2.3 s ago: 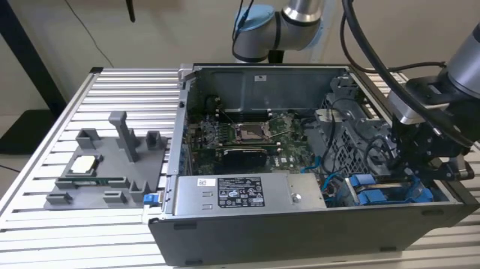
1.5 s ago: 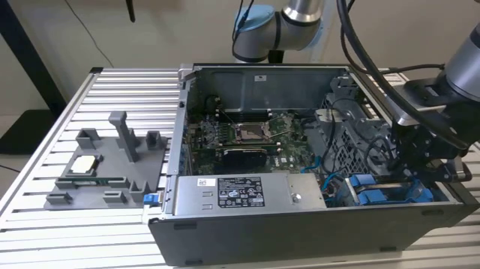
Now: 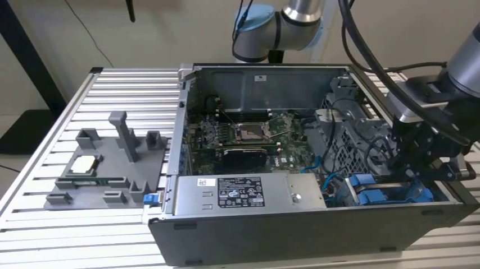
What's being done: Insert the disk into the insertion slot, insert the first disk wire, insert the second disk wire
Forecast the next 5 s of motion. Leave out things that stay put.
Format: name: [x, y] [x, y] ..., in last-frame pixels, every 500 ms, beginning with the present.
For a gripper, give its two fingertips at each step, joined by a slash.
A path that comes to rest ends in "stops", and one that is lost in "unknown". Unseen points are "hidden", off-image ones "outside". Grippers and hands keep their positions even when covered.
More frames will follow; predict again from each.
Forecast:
gripper: [395, 167]/[401, 176] [396, 166]/[402, 175] [398, 164]/[404, 173] [400, 161]/[406, 171] [401, 159]/[407, 168] [401, 157]/[407, 166] [401, 157]/[407, 166] [403, 155]/[409, 164] [406, 153]/[412, 162] [410, 153]/[416, 161] [413, 153]/[419, 161]

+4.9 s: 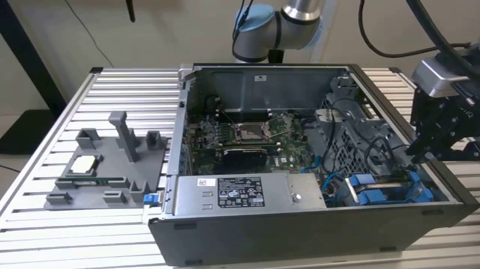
gripper: [413, 153]/[418, 161] [417, 155]/[419, 159] [419, 155]/[422, 158] [419, 156]/[422, 159] [419, 156]/[421, 160] [419, 154]/[421, 158] [418, 153]/[420, 156] [417, 151]/[419, 155] [416, 151]/[419, 154] [415, 150]/[417, 153] [409, 149]/[411, 152]

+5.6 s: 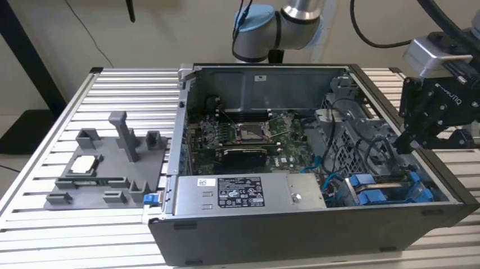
thin black disk cable: [380, 143] [374, 141] [369, 140] [365, 139] [363, 141] [363, 144] [364, 147] [364, 148] [364, 148] [367, 148] [368, 149]
gripper: [400, 147]/[402, 150] [394, 146]/[396, 149] [385, 146]/[387, 149] [379, 147]/[381, 150] [378, 150]/[380, 153] [379, 155]/[381, 158] [379, 161]/[381, 164] [378, 162]/[380, 165] [379, 163]/[381, 166] [383, 163]/[385, 167] [384, 165]/[386, 168]

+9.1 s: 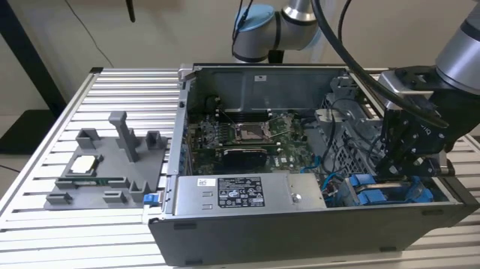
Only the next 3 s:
gripper: [383, 172]/[384, 175] [382, 169]/[386, 176] [385, 165]/[389, 172] [388, 160]/[392, 168] [390, 157]/[395, 164] stops

